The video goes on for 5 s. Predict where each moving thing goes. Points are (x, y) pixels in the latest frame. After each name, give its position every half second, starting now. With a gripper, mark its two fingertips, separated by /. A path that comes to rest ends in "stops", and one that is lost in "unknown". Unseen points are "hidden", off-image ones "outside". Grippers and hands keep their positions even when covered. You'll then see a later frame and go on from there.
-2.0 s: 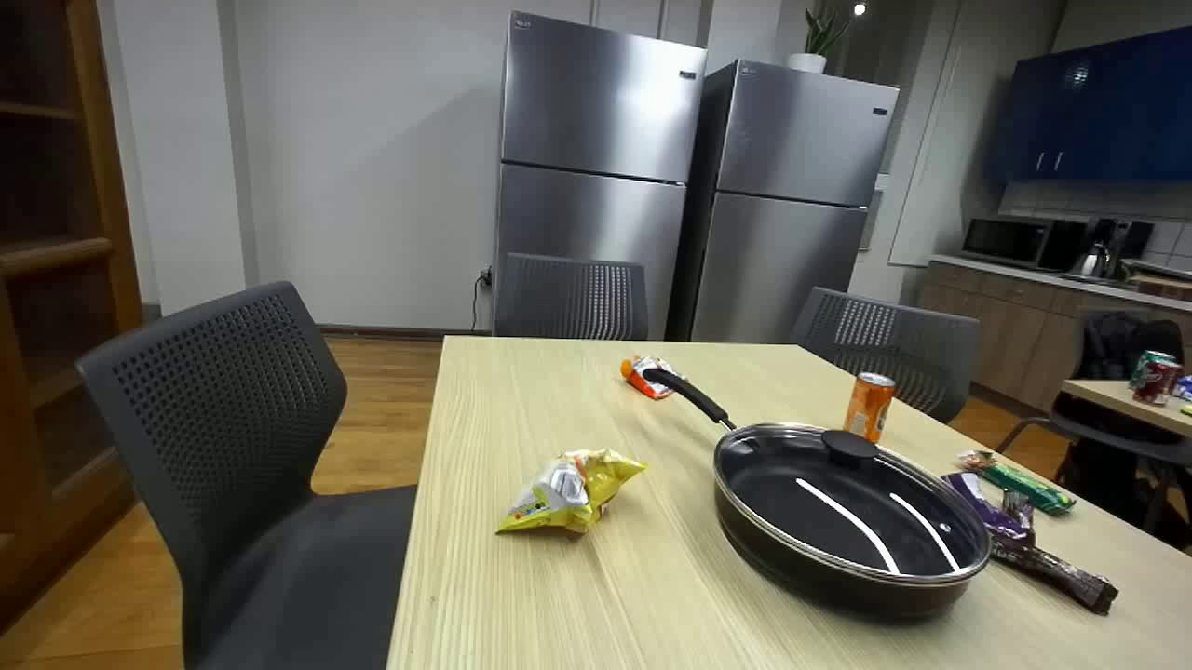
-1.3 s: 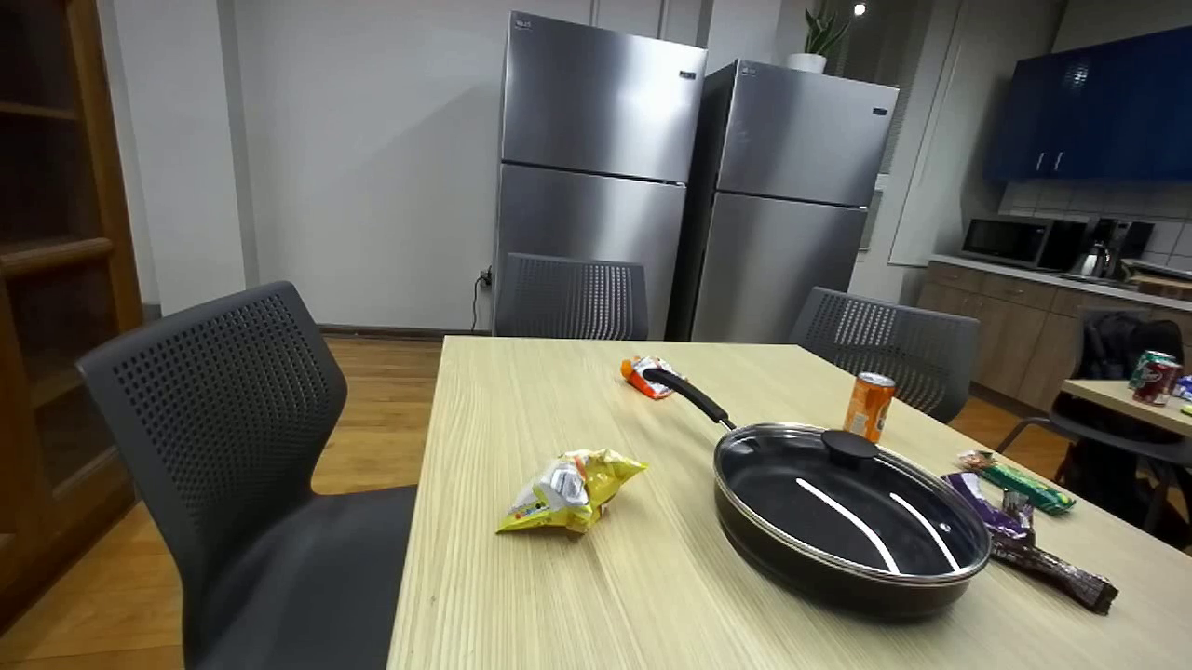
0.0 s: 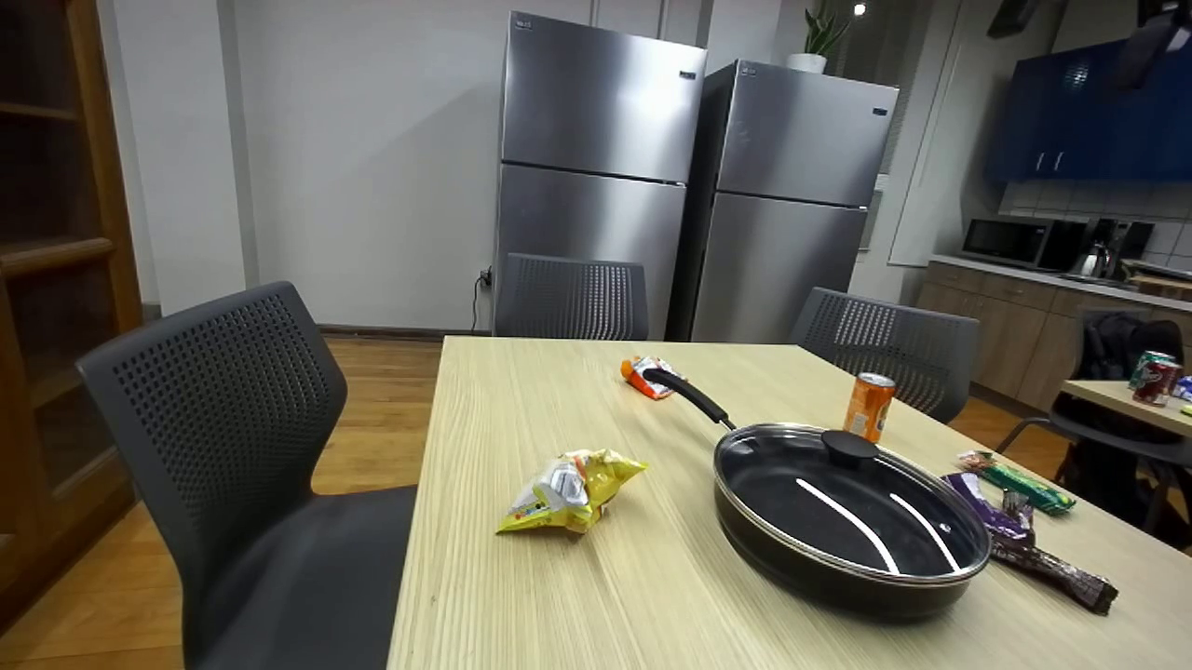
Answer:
gripper: (1108, 90)/(1009, 39) (1034, 171)/(942, 137) (1000, 233)/(914, 214) (980, 278)/(898, 268) (978, 313)/(898, 311) (977, 318)/(898, 317) (970, 331)/(891, 330) (943, 367)/(867, 367) (908, 394)/(836, 395) (884, 424)/(815, 427) (875, 445)/(807, 450)

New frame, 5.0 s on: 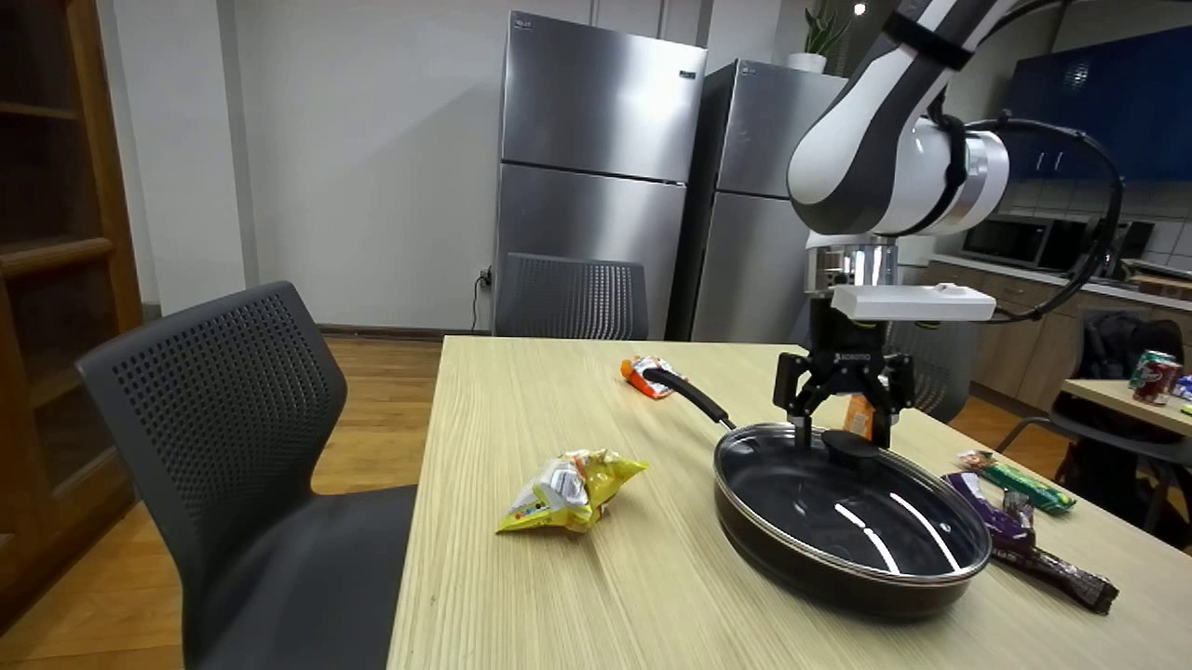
glass lid with black knob: (851, 499) (851, 499) (849, 497) (847, 492) (834, 482) (798, 472) (758, 485) (728, 510) (691, 545) (672, 577) (657, 581)
gripper: (875, 445)/(807, 450) (874, 448)/(808, 453) (868, 454)/(821, 458) (868, 447)/(819, 450) (857, 429)/(803, 431) (822, 415)/(765, 419) (782, 419)/(723, 426) (753, 431)/(691, 443) (716, 452)/(652, 471) (697, 482)/(633, 506) (685, 490)/(624, 515)

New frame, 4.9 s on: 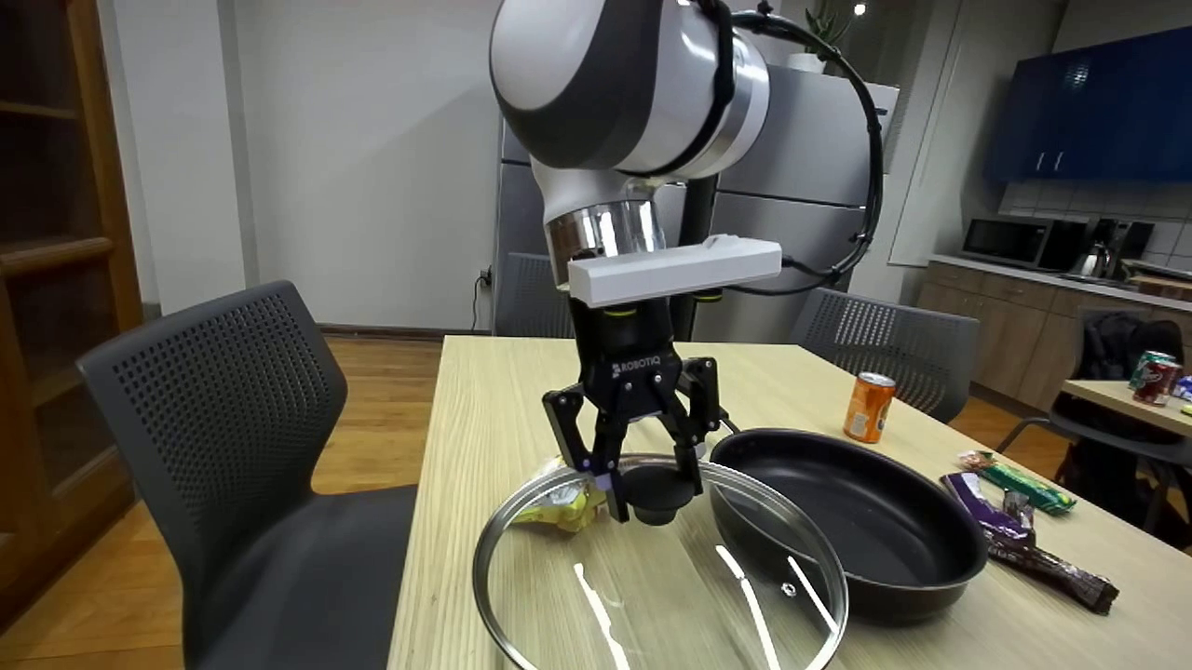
glass lid with black knob: (659, 584) (642, 560) (628, 527) (612, 516) (600, 530) (593, 560) (615, 581) (625, 586) (628, 590) (620, 590) (609, 590)
yellow snack bag: (564, 493) (557, 481) (553, 462) stops
gripper: (687, 491)/(625, 516) (670, 476)/(610, 499) (657, 453)/(600, 472) (644, 443)/(588, 460) (629, 451)/(571, 469) (629, 476)/(569, 496) (650, 494)/(588, 516) (658, 497)/(597, 519) (666, 504)/(606, 527) (651, 506)/(593, 529) (641, 511)/(584, 534)

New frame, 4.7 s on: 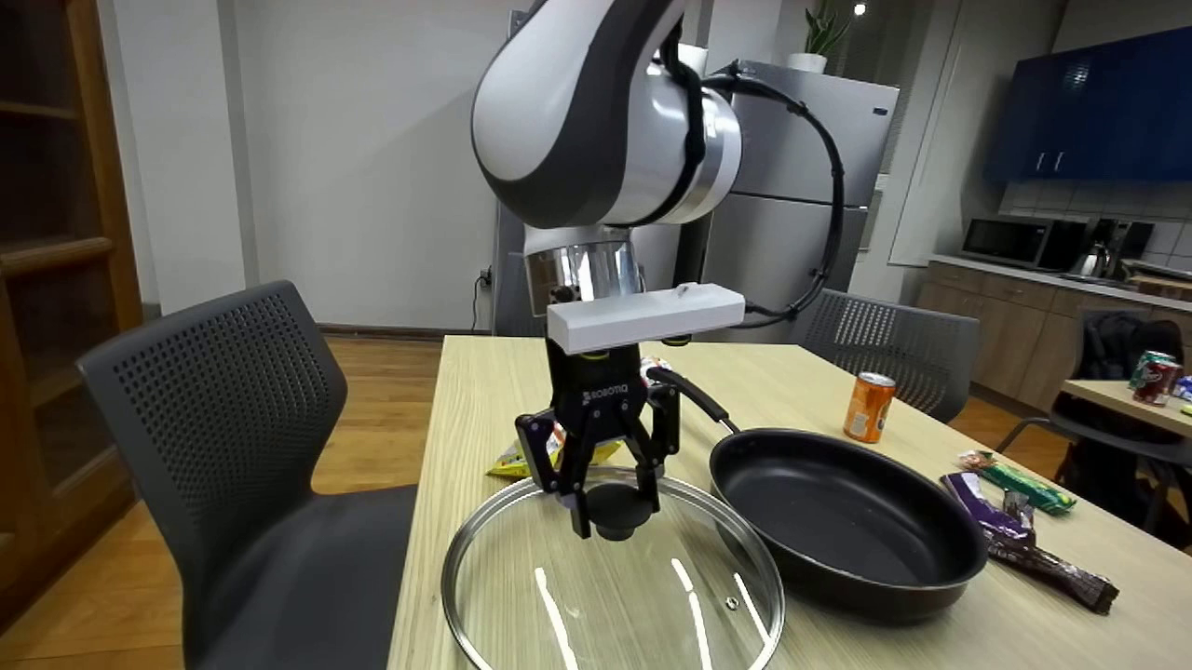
glass lid with black knob: (613, 588) (605, 593) (598, 597) (590, 601) stops
gripper: (645, 508)/(588, 531) (636, 515)/(579, 539) (630, 523)/(574, 547) (624, 525)/(568, 549) (628, 517)/(562, 545) (631, 487)/(549, 519) (646, 436)/(566, 462) (700, 401)/(622, 418) (768, 392)/(691, 398) (832, 397)/(752, 394) (881, 414)/(798, 403)

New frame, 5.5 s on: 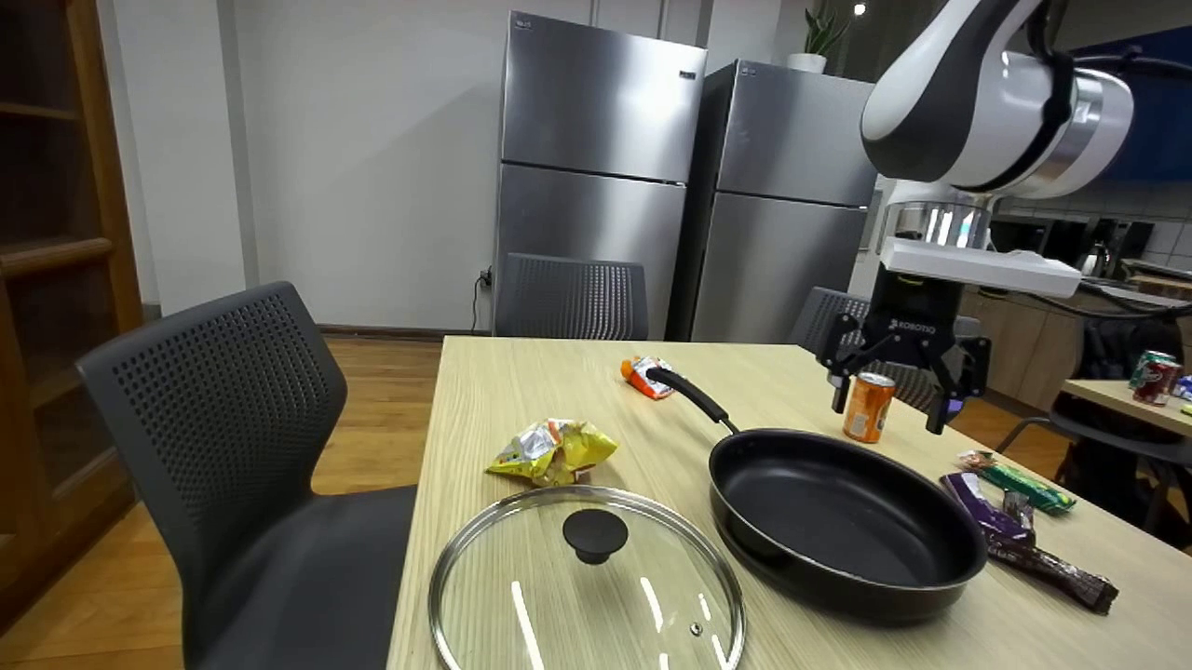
gripper: (926, 430)/(840, 413) (968, 435)/(879, 411) (1003, 433)/(913, 410) (1005, 437)/(916, 414) (1008, 432)/(919, 409) (1018, 419)/(933, 397) (1018, 436)/(936, 416) (1022, 464)/(940, 447) (1013, 480)/(934, 464) (1008, 488)/(930, 473) (1006, 496)/(929, 479)

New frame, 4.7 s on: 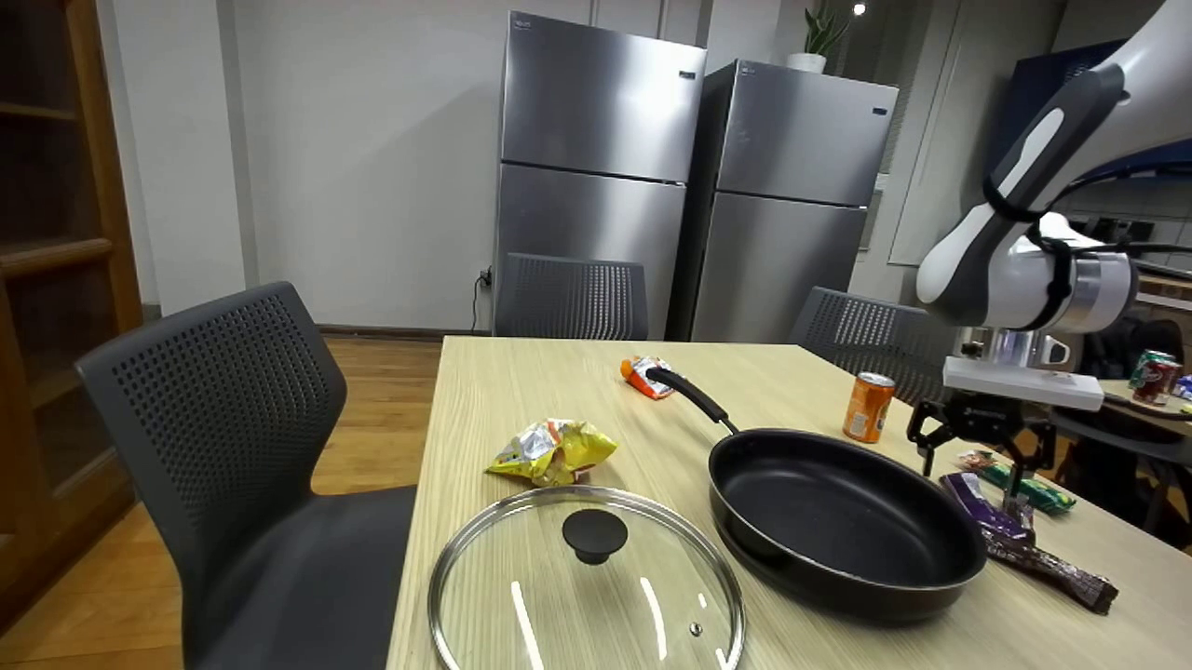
purple snack packet: (985, 508) (981, 507) (976, 507) (972, 502) (961, 476) (939, 447) (906, 435) (869, 439) (841, 458) (819, 472) (807, 480)
gripper: (1008, 492)/(930, 476) (1004, 497)/(927, 480) (981, 500)/(939, 490) (965, 496)/(952, 493) (958, 473)/(947, 470) (940, 439)/(929, 436) (902, 427)/(891, 424) (862, 427)/(851, 425) (830, 444)/(820, 444) (802, 458)/(792, 459) (790, 468)/(779, 469)

